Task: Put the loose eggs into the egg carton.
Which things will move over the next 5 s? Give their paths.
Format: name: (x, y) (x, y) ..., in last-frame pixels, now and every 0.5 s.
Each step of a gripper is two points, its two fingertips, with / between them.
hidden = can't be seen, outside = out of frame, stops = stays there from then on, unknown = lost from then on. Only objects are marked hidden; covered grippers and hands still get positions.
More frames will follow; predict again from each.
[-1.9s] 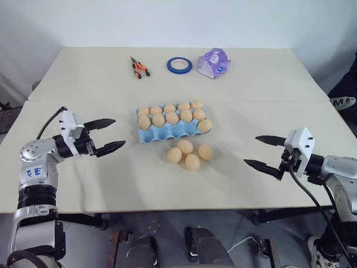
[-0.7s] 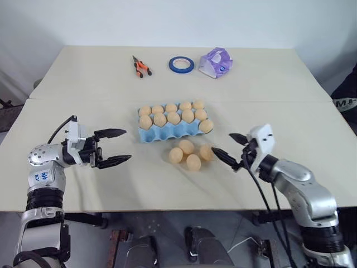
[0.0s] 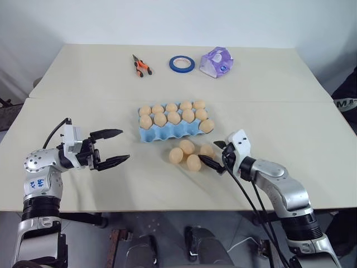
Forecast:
brown egg: (208, 152) (213, 148) (202, 134) (192, 125) (194, 127) (191, 127) (191, 127) (191, 127) (190, 127) (191, 127) hidden
brown egg: (194, 163) (194, 163) (193, 162) (192, 162) (195, 163) (192, 162) (192, 162) (198, 153) (204, 144) (200, 122) (177, 118)
left gripper: (123, 131)/(130, 156) (123, 129)/(131, 154) (122, 127)/(131, 151) (122, 125)/(131, 148) (120, 122)/(131, 146) (119, 119)/(129, 142) (117, 119)/(127, 142) (117, 120)/(127, 143) (118, 120)/(127, 144) (118, 120)/(128, 144) (114, 123)/(125, 147)
right gripper: (213, 142)/(198, 155) (216, 142)/(205, 150) (204, 127)/(193, 135) (196, 112)/(181, 125) (209, 127)/(195, 146) (247, 151)/(239, 178) (219, 145)/(208, 167) (216, 140)/(206, 158) (213, 136)/(203, 148) (204, 117)/(194, 125) (181, 113)/(171, 122)

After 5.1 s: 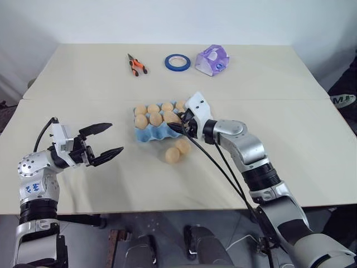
brown egg: hidden (186, 126) (186, 126) (187, 127) (189, 127) (189, 127) (189, 127) (190, 127) (192, 128) stops
brown egg: (172, 119) (172, 130) (172, 131) (172, 131) (175, 131) (175, 131) (175, 131) (175, 131) (177, 132) (176, 132) (179, 132)
brown egg: (172, 155) (171, 155) (171, 155) (171, 155) (173, 156) (171, 154) (170, 152) (165, 136) (160, 128) (160, 133) (164, 133)
left gripper: (113, 124)/(124, 147) (112, 123)/(124, 146) (113, 122)/(124, 145) (104, 125)/(116, 147) (139, 137)/(151, 160) (155, 140)/(169, 157) (161, 142)/(174, 155) (163, 130)/(176, 140) (157, 121)/(171, 131) (150, 115)/(165, 131) (118, 146)/(129, 167)
right gripper: (176, 114)/(166, 123) (175, 107)/(161, 125) (207, 125)/(197, 149) (246, 146)/(241, 174) (242, 140)/(236, 166) (241, 138)/(233, 164) (239, 136)/(231, 163) (238, 136)/(229, 162) (238, 139)/(229, 164) (237, 139)/(228, 166) (238, 140)/(231, 166)

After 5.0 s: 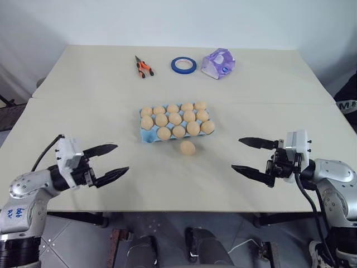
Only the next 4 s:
brown egg: (188, 148) (188, 148) (186, 149) (189, 149) (191, 150) (187, 145) (173, 128) (153, 124) (152, 132)
left gripper: (118, 146)/(129, 167) (120, 147)/(131, 173) (178, 130)/(191, 152) (189, 132)/(202, 152) (192, 135)/(205, 155) (189, 132)/(201, 151) (175, 117)/(186, 131) (152, 115)/(165, 124) (149, 117)/(166, 130)

